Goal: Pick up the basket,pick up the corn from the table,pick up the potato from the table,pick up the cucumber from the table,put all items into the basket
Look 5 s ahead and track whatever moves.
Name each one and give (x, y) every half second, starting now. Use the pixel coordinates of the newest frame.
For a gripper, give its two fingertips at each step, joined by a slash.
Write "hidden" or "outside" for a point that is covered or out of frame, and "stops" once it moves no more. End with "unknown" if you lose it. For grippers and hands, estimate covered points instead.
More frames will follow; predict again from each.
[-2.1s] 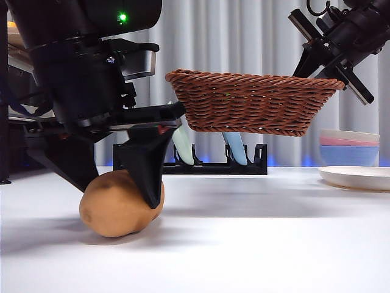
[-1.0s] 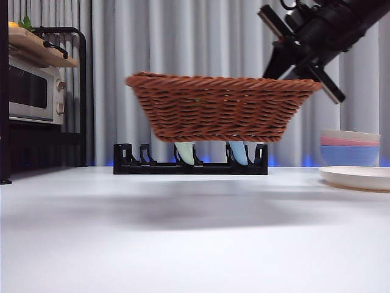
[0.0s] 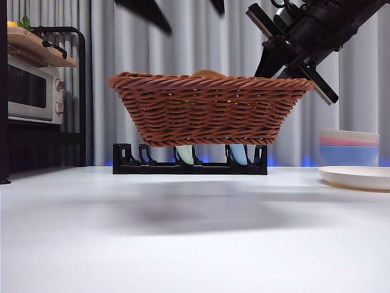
brown wicker basket: (210, 109) (205, 178) (202, 189) stops
tan potato: (205, 89) (209, 154) (197, 161) (204, 164) stops
right gripper: (249, 93)/(253, 96) (247, 160)/(252, 163) (238, 161)/(260, 168) (258, 98)/(293, 121) (319, 23)/(327, 25) outside outside outside outside outside outside

